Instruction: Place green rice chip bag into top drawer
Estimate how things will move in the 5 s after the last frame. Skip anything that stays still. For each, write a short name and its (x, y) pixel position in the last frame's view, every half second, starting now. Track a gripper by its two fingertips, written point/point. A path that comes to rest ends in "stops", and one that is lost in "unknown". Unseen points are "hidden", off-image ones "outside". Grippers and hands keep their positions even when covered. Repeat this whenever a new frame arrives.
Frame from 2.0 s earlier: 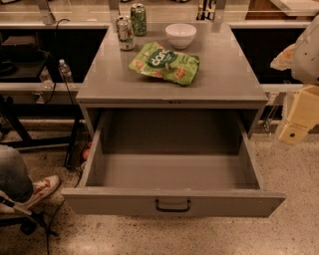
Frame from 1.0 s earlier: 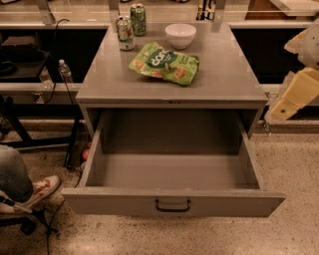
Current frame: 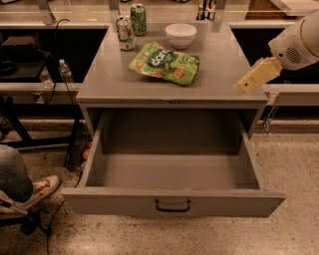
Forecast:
green rice chip bag: (165, 64) (165, 64) (165, 64) (165, 64) (165, 64) (165, 64) (164, 64) (164, 65) (164, 65) (170, 67) (183, 68)
robot gripper with cream fingers: (236, 91)/(239, 84) (218, 88)/(222, 80) (192, 87)/(197, 76) (176, 86)/(181, 70) (161, 84)/(166, 65) (154, 83)/(159, 64) (154, 81)/(159, 65) (160, 78)/(163, 67) (162, 75)/(164, 68) (168, 75)/(170, 68) (180, 76)/(182, 69)

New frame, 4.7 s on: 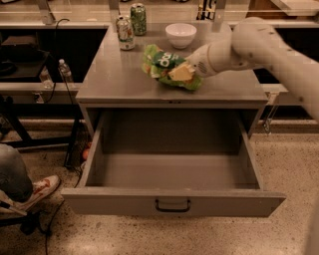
green rice chip bag: (172, 68) (188, 68) (204, 68) (220, 76) (220, 107) (213, 130) (209, 137) (204, 144) (192, 148) (178, 148) (170, 146)
robot gripper with cream fingers: (169, 76)/(171, 69) (185, 76)/(187, 69) (200, 76)/(202, 69) (215, 85)/(217, 77) (214, 114)/(216, 105) (208, 136)/(209, 127) (204, 142)/(205, 134) (199, 149)/(200, 141) (188, 152)/(189, 144) (175, 152)/(176, 144) (167, 150)/(168, 142)

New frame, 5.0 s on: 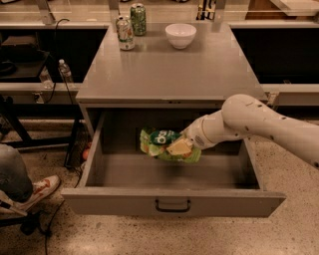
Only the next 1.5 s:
green rice chip bag: (170, 146) (165, 146) (163, 146) (162, 146)
robot gripper with cream fingers: (167, 150)/(168, 142) (161, 148)/(163, 140) (161, 149)/(164, 137) (163, 151)/(166, 135)

